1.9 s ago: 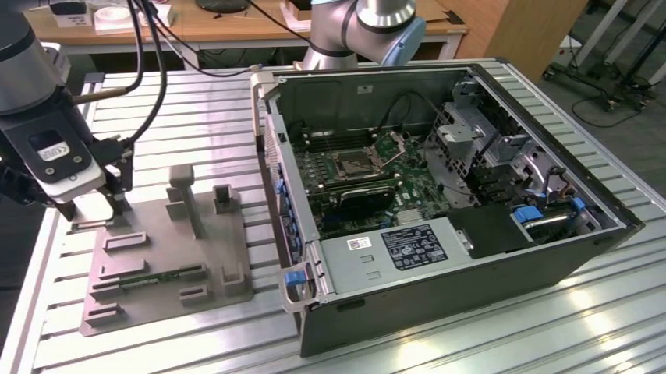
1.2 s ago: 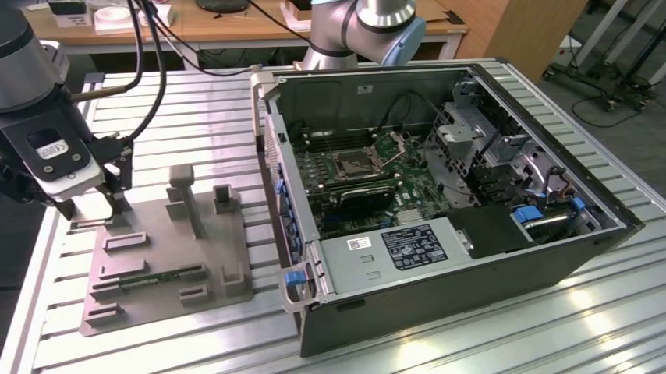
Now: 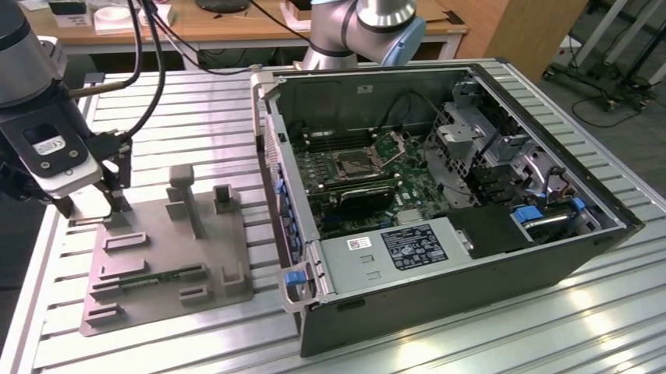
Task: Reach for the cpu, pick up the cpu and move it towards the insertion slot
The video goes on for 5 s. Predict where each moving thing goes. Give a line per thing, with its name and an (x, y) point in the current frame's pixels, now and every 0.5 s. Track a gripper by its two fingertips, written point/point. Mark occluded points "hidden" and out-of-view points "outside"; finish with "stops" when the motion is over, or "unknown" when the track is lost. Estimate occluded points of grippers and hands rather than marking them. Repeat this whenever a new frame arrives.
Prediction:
silver square CPU: (90, 205) (89, 202) (88, 201) (87, 201) (87, 199) (86, 198) (85, 196) (84, 194) stops

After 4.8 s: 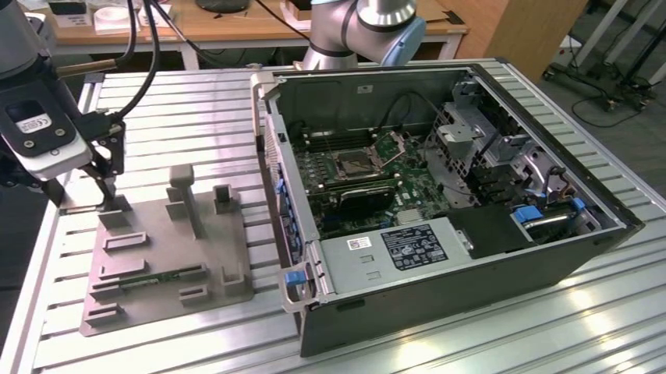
silver square CPU: (82, 192) (81, 191) (81, 190) (80, 189) (80, 189) (79, 188) (78, 187) (77, 185) (76, 184) stops

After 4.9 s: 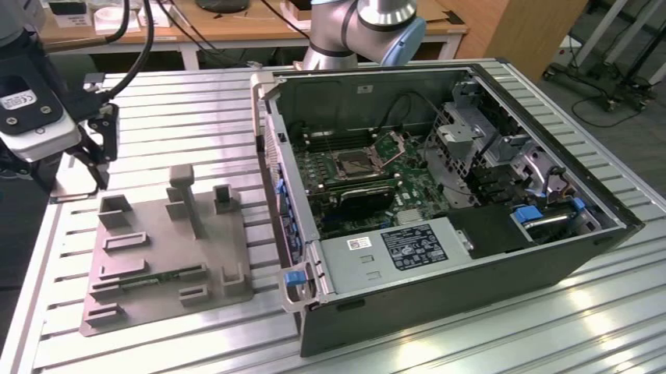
silver square CPU: (74, 181) (73, 179) (71, 178) (70, 177) (69, 175) (69, 174) (68, 172) (66, 170) (64, 167) (63, 165) (61, 163)
gripper: (140, 226)/(100, 232) (139, 225)/(99, 230) (139, 223)/(98, 228) (138, 222)/(97, 228) (138, 221)/(97, 227) (137, 220)/(96, 225) (137, 218)/(95, 224) (136, 217)/(94, 222) (135, 215)/(93, 220) stops

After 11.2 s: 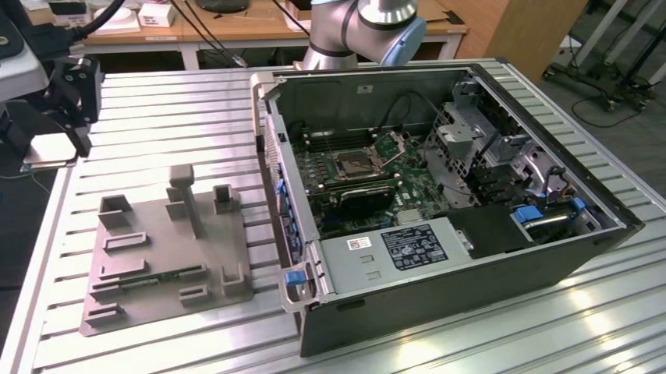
silver square CPU: (51, 150) (51, 149) (50, 148) (49, 147) (49, 147) (48, 146) (48, 145) (47, 144) (46, 142) (43, 138) (38, 131)
gripper: (129, 200)/(85, 205) (129, 199)/(84, 204) (129, 199)/(84, 204) (128, 198)/(84, 203) (128, 197)/(83, 202) (128, 197)/(83, 202) (128, 196)/(83, 201) (127, 195)/(82, 200) (126, 193)/(81, 198) (125, 190)/(79, 195) (123, 185)/(76, 190)

